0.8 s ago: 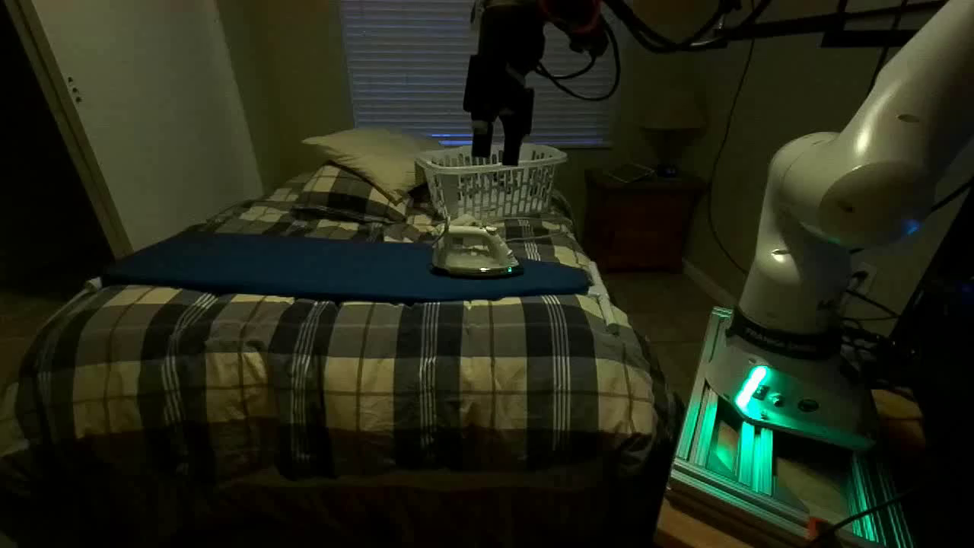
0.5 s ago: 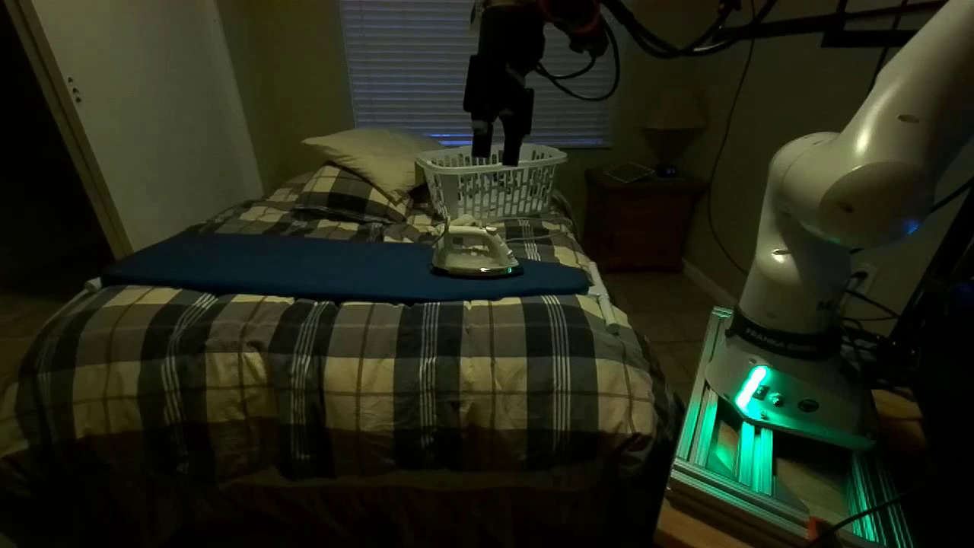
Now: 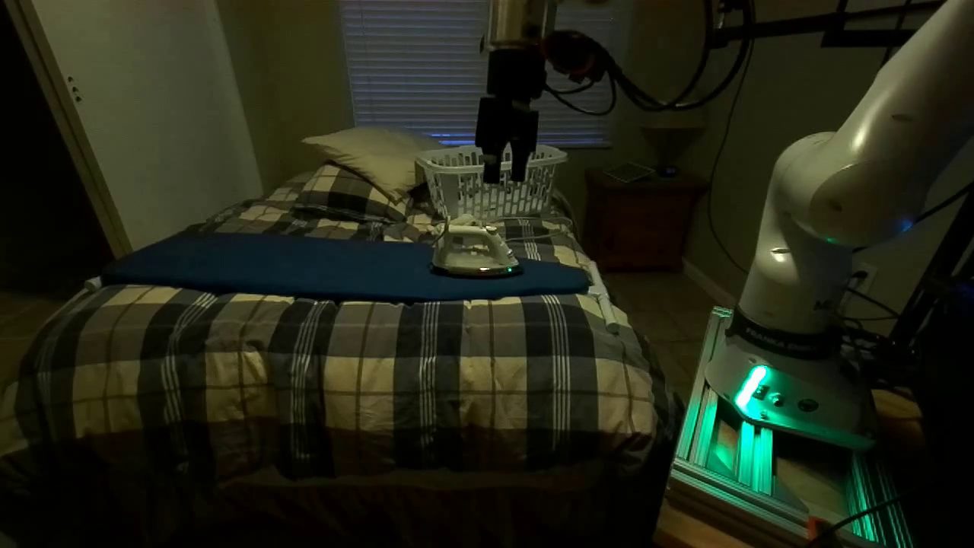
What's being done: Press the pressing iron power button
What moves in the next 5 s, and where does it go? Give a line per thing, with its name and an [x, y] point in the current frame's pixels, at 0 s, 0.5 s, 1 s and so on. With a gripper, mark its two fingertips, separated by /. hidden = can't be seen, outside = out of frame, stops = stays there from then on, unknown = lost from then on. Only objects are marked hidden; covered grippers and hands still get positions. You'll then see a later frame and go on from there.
gripper: [517, 181]/[493, 184] [519, 201]/[511, 218] [529, 202]/[527, 223] [528, 202]/[526, 224] [522, 202]/[514, 222] [507, 211]/[499, 226] [502, 215]/[499, 219] [501, 220]/[501, 220] [499, 225]/[499, 225] stops

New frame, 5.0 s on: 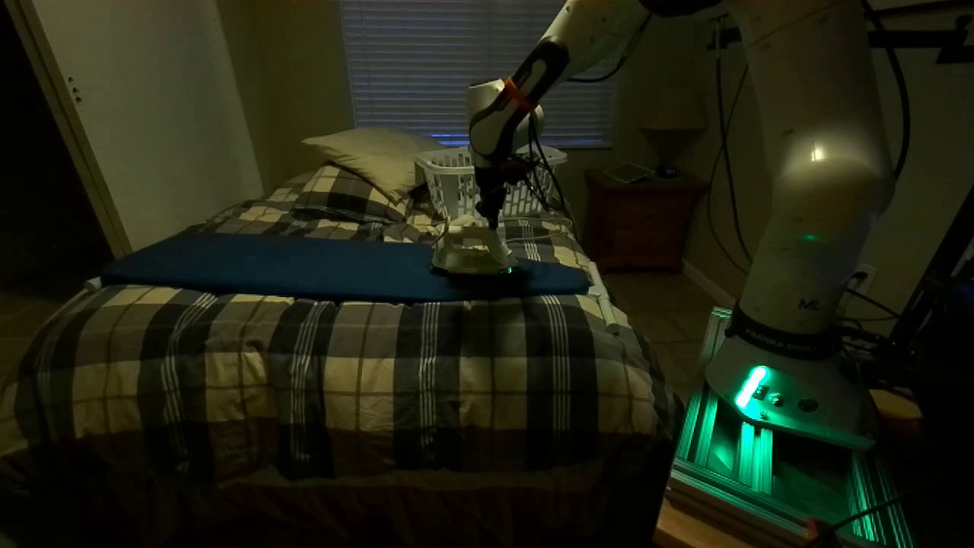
gripper: [494, 226]/[494, 226] [494, 227]/[494, 227] [497, 229]/[496, 229] [496, 229]/[496, 229] [496, 231]/[496, 231] [497, 233]/[496, 233] [497, 233]/[496, 233] [497, 233]/[496, 233] [496, 230]/[496, 230] [495, 220]/[493, 222] [499, 200]/[489, 209]

